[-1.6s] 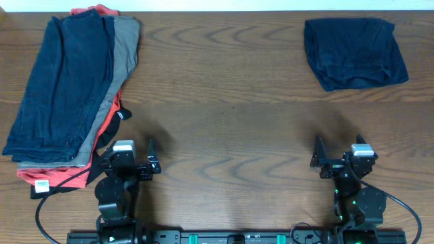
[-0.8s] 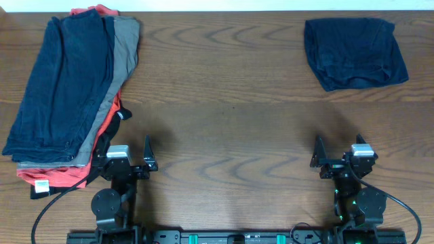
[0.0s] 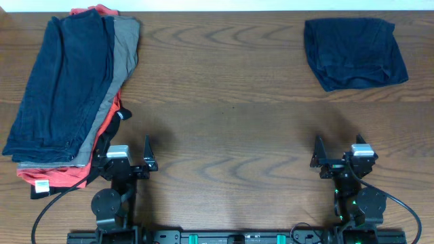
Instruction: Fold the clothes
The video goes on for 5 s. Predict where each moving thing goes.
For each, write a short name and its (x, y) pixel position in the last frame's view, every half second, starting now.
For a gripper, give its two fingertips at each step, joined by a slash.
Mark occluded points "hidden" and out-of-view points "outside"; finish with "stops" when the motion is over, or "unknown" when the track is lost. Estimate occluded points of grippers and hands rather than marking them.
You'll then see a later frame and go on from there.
robot's left gripper: (113, 137)/(149, 136) (113, 137)/(149, 136) (113, 137)/(149, 136) (111, 135)/(147, 133) (98, 98)/(137, 95) (91, 71)/(131, 69) (80, 65)/(115, 61) (81, 79)/(112, 74) (83, 72)/(108, 69) (90, 76)/(107, 74) (97, 72)/(97, 72)
robot's right gripper: (318, 136)/(355, 135) (318, 136)/(355, 135) (325, 133)/(363, 135) (325, 131)/(364, 132) (332, 99)/(375, 97) (310, 64)/(347, 60) (294, 73)/(320, 70) (294, 76)/(318, 74) stops

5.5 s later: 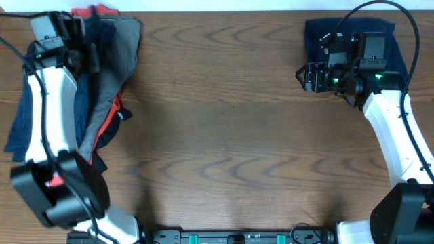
navy blue shorts: (58, 91) (106, 88) (171, 91) (220, 98) (222, 95) (222, 95) (223, 95) (223, 95) (218, 93) (217, 89) (240, 103)
robot's left gripper: (89, 58)/(90, 58) (154, 58)/(154, 58) (210, 66)/(211, 66) (256, 103)/(268, 111) (190, 76)/(222, 84) (141, 98)/(172, 94) (140, 103)/(168, 104) (161, 108)/(162, 108) (157, 94)/(157, 94) (183, 80)/(184, 80) (268, 114)/(271, 117)
robot's right gripper: (297, 74)/(318, 72) (297, 79)/(317, 78) (297, 83)/(317, 83) (324, 81)/(344, 86) (324, 80)/(344, 84) (308, 81)/(329, 81) (309, 81)/(330, 81) (309, 80)/(330, 81) (303, 77)/(323, 76) (290, 78)/(309, 75) (338, 66)/(359, 71)

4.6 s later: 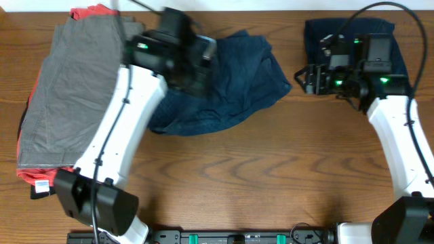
navy blue shorts: (217, 88) (248, 108) (252, 110) (252, 110) (252, 110) (252, 110) (253, 110) (253, 110) (250, 102) (239, 72) (232, 67)
robot's left gripper: (204, 85)/(205, 85) (278, 116)/(295, 138) (249, 87)/(278, 111) (171, 119)/(204, 123) (165, 147)/(195, 149) (176, 157)/(200, 160) (190, 157)/(202, 159) (198, 156)/(198, 157) (195, 153)/(196, 153) (172, 79)/(173, 79) (147, 33)/(148, 33)
robot's right gripper: (297, 75)/(316, 74) (343, 65)/(364, 69) (339, 74)/(360, 80) (308, 114)/(333, 118) (302, 146)/(326, 154) (301, 144)/(322, 152) (292, 151)/(310, 158) (292, 153)/(308, 158) (291, 157)/(291, 157) (310, 92)/(310, 92) (338, 44)/(338, 44)

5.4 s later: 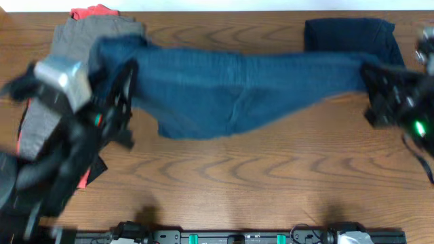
navy blue shorts: (227, 87) (248, 155) (241, 137) (235, 120) (231, 106) (231, 106) (231, 106) (231, 106) (230, 107) (227, 111) (224, 115)
robot's left gripper: (129, 61)/(131, 61) (139, 128)/(140, 129) (160, 79)/(160, 79) (176, 53)/(178, 53) (151, 40)/(181, 33) (136, 87)/(170, 82) (115, 92)/(148, 83) (105, 93)/(138, 82) stops
robot's right gripper: (366, 71)/(366, 71) (378, 129)/(378, 129) (333, 67)/(333, 67) (306, 48)/(306, 48) (275, 22)/(306, 24) (289, 82)/(323, 84) (266, 125)/(297, 120) (254, 173)/(271, 166) (263, 179)/(274, 173) (264, 178)/(264, 178) (243, 191)/(251, 187)

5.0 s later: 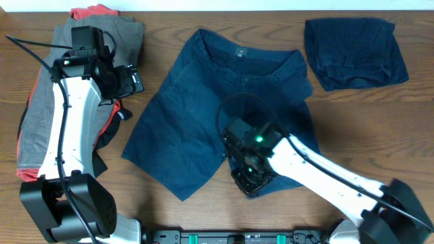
navy blue shorts: (224, 115) (224, 115) (224, 115) (224, 115) (224, 115) (224, 115) (224, 115) (224, 115) (224, 115) (224, 115) (231, 122)
robot's right gripper: (243, 191)/(251, 187) (294, 157)/(318, 161) (314, 178)/(335, 187) (313, 190)/(316, 192) (311, 184)/(319, 189) (309, 173)/(325, 183) (311, 169)/(325, 176) (314, 173)/(314, 173) (313, 179)/(326, 185) (304, 172)/(330, 185) (305, 173)/(314, 177)

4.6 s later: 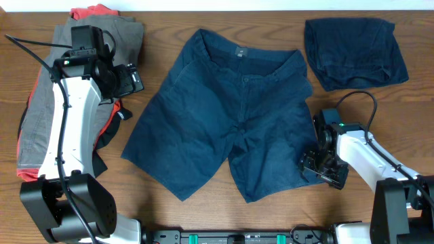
navy blue shorts: (224, 115) (232, 123) (240, 130) (243, 133) (243, 133) (242, 133) (240, 139) (238, 143) stops
robot's left gripper: (106, 95)/(138, 84) (105, 94)/(138, 83) (105, 93)/(138, 83) (114, 76)/(146, 69) (175, 59)/(202, 69) (197, 69)/(221, 81) (174, 88)/(201, 94) (166, 98)/(195, 103) (158, 100)/(188, 101) (155, 101)/(185, 101) (155, 102)/(185, 101)
robot's right gripper: (304, 172)/(329, 185) (309, 175)/(311, 176) (319, 193)/(320, 194) (308, 163)/(329, 176) (316, 129)/(352, 142) (317, 120)/(353, 132) (287, 96)/(319, 102) (246, 76)/(271, 76) (233, 91)/(252, 87) (236, 99)/(250, 95) (243, 98)/(246, 97)

